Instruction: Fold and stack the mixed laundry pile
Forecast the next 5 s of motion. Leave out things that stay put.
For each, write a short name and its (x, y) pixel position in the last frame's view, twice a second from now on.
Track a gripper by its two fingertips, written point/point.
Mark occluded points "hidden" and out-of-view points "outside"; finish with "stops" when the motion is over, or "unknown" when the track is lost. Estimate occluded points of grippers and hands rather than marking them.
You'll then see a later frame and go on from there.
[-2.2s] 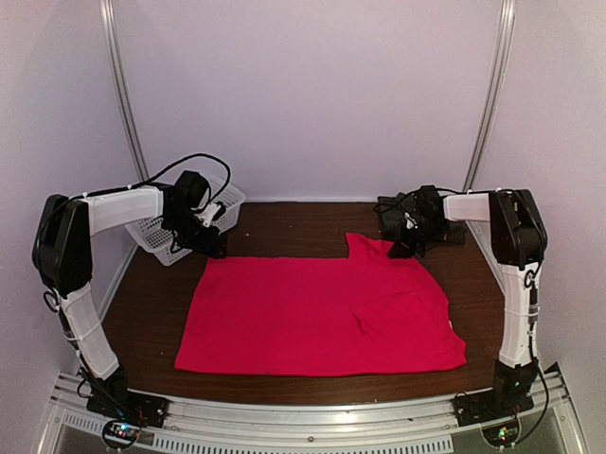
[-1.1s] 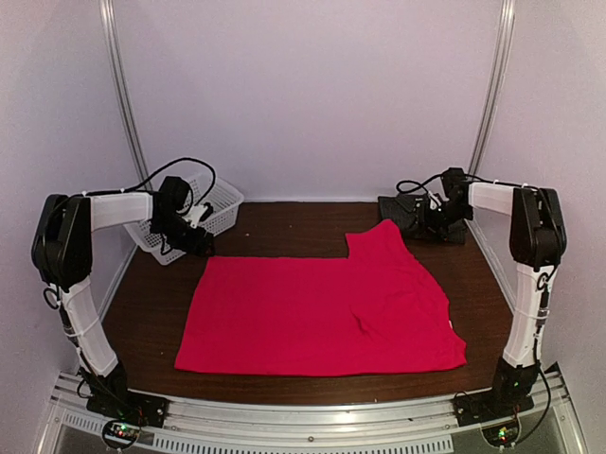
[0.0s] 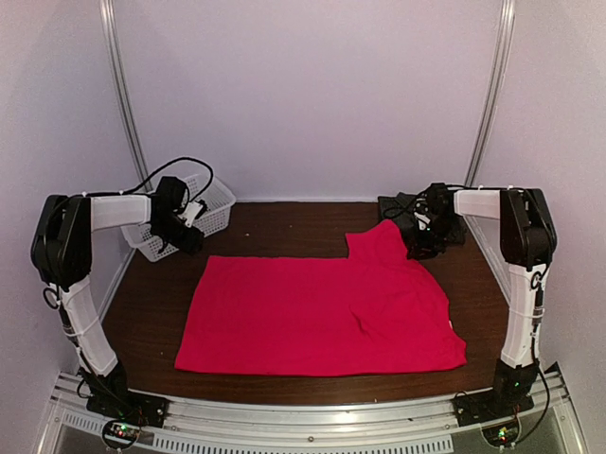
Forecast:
red t-shirt: (325, 310) (325, 310) (325, 310) (325, 310) (325, 310) (324, 310) (324, 310) (323, 308) (321, 312) (322, 321) (324, 327)
left gripper: (193, 253)/(200, 251) (199, 258)/(208, 255) (199, 259)/(209, 255) (203, 262)/(216, 258) (206, 265)/(218, 261) (208, 263)/(214, 261) (208, 258)/(212, 257) (203, 256)/(207, 254) (194, 266)/(199, 263) (192, 285)/(196, 282) (197, 301)/(201, 298)
right gripper: (407, 257)/(417, 260) (409, 259)/(417, 260) (409, 258)/(415, 259) (409, 255)/(413, 257) (409, 255)/(413, 257) (409, 255)/(413, 257) (409, 248)/(413, 250) (412, 245)/(416, 247) (419, 253)/(423, 255) (423, 271)/(427, 274) (423, 291)/(427, 293)

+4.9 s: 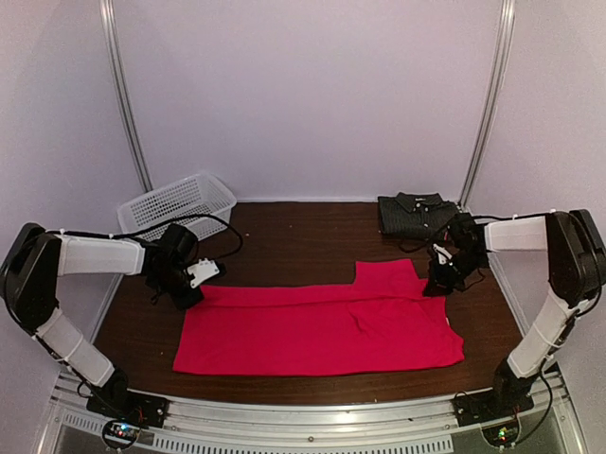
left gripper: (197, 302)/(201, 299) (195, 289)/(199, 287) (197, 296)/(201, 293) (197, 296)/(201, 293) (202, 285)/(211, 281) (211, 276)/(224, 271) (238, 259)/(254, 252) (312, 259)/(325, 254) (351, 272)/(362, 268) (361, 270)/(367, 267) (368, 273)/(372, 270)
right gripper: (423, 293)/(427, 296) (426, 274)/(430, 276) (428, 284)/(431, 286) (429, 284)/(433, 286) (425, 271)/(432, 274) (419, 263)/(430, 267) (413, 259)/(427, 263) (412, 264)/(425, 268) (411, 266)/(423, 270) (411, 266)/(418, 269) (415, 263)/(419, 265)

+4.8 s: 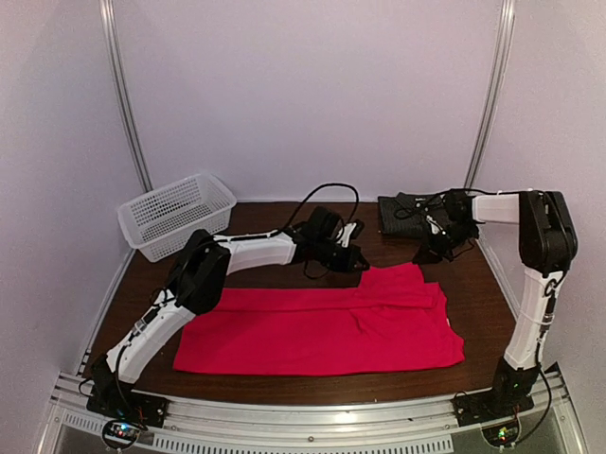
left gripper: (365, 270)/(369, 267) (372, 280)/(376, 277) (373, 303)/(377, 300) (367, 327)/(373, 324) (357, 344)/(367, 341) (299, 282)/(311, 277) (233, 288)/(243, 286) (214, 294)/(223, 294) (208, 293)/(216, 295) (202, 302)/(210, 304) (209, 306)/(217, 308)
right gripper: (412, 261)/(416, 264) (421, 266)/(424, 269) (428, 286)/(431, 289) (430, 310)/(436, 314) (430, 328)/(440, 336) (409, 289)/(420, 298) (346, 282)/(357, 286) (329, 295)/(338, 298) (326, 313)/(333, 315) (333, 325)/(338, 326) (360, 324)/(369, 325)

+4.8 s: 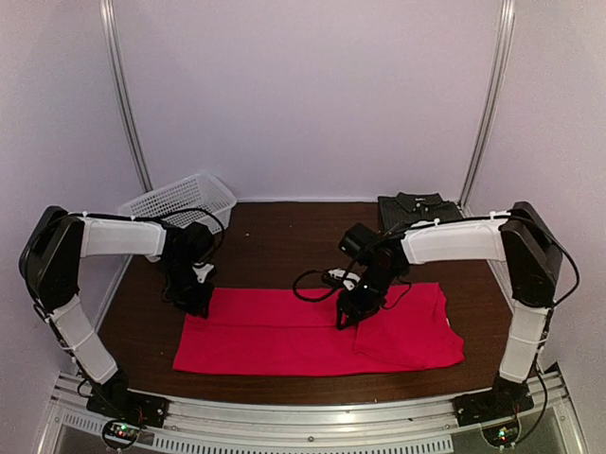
red t-shirt: (319, 331) (319, 331) (313, 327) (307, 323) (307, 323) (307, 323) (307, 323) (307, 323) (307, 323) (306, 322) (296, 316)
left gripper: (199, 316)/(206, 318) (220, 295)/(228, 297) (219, 288)/(228, 290) (217, 284)/(226, 285) (220, 286)/(228, 287) (218, 287)/(227, 288) (216, 288)/(224, 289) (216, 289)/(224, 290) (216, 291)/(224, 292) (213, 304)/(220, 305) (207, 318)/(214, 319)
right gripper: (337, 327)/(343, 328) (386, 319)/(398, 320) (394, 309)/(407, 311) (400, 307)/(413, 311) (411, 339)/(423, 346) (413, 339)/(422, 342) (412, 335)/(417, 337) (395, 309)/(401, 313) (381, 302)/(394, 309) (382, 305)/(393, 310) (370, 292)/(379, 295)

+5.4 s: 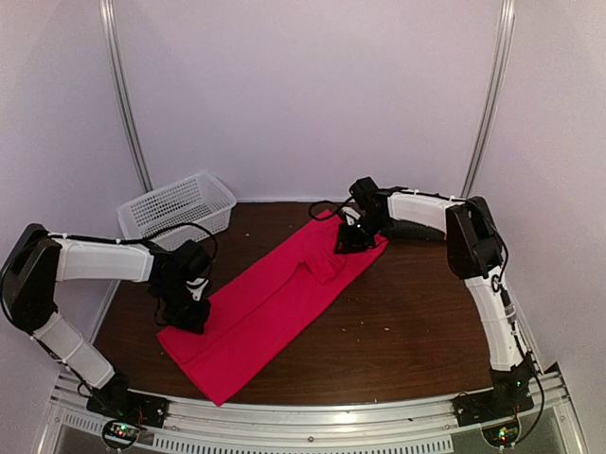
red t-shirt: (273, 301) (270, 299) (270, 299) (284, 300) (308, 302) (315, 303) stops
left gripper: (196, 332)/(203, 333) (219, 323)/(228, 317) (223, 319)/(234, 311) (254, 331)/(266, 325) (307, 345)/(322, 338) (312, 337)/(329, 327) (278, 279)/(298, 259) (255, 332)/(268, 323) (254, 380)/(265, 376) (257, 391)/(266, 387) (262, 388)/(268, 384)
right gripper: (334, 252)/(344, 253) (336, 241)/(346, 243) (336, 256)/(346, 257) (335, 258)/(344, 259) (338, 241)/(347, 243) (343, 222)/(352, 226) (366, 153)/(383, 163) (384, 262)/(397, 273) (381, 365)/(391, 369) (374, 389)/(383, 389) (368, 384)/(374, 385)

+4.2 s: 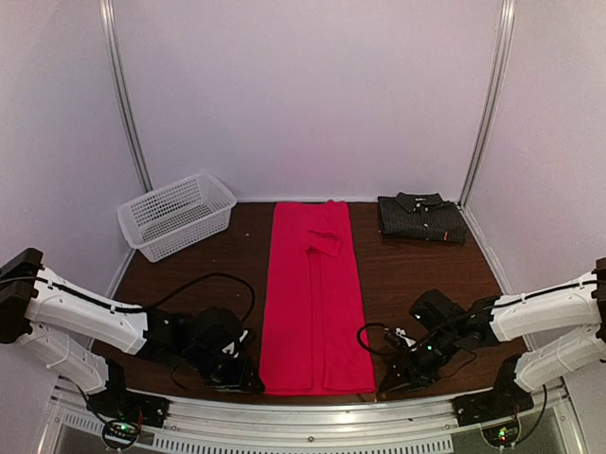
red t-shirt: (315, 303) (315, 302) (315, 302) (314, 292) (313, 275) (313, 260) (314, 257) stops
left gripper: (254, 393)/(264, 388) (259, 389)/(267, 385) (265, 386)/(270, 383) (272, 362)/(276, 359) (278, 309)/(281, 306) (277, 265)/(281, 262) (277, 253)/(281, 250) (275, 256)/(283, 251) (280, 278)/(289, 272) (286, 299)/(295, 294) (274, 304)/(283, 299)
right gripper: (378, 392)/(388, 391) (371, 387)/(379, 387) (364, 382)/(369, 384) (357, 355)/(361, 358) (353, 302)/(357, 305) (345, 254)/(349, 257) (345, 248)/(349, 251) (344, 249)/(354, 255) (343, 268)/(351, 275) (341, 288)/(349, 295) (356, 287)/(365, 295)

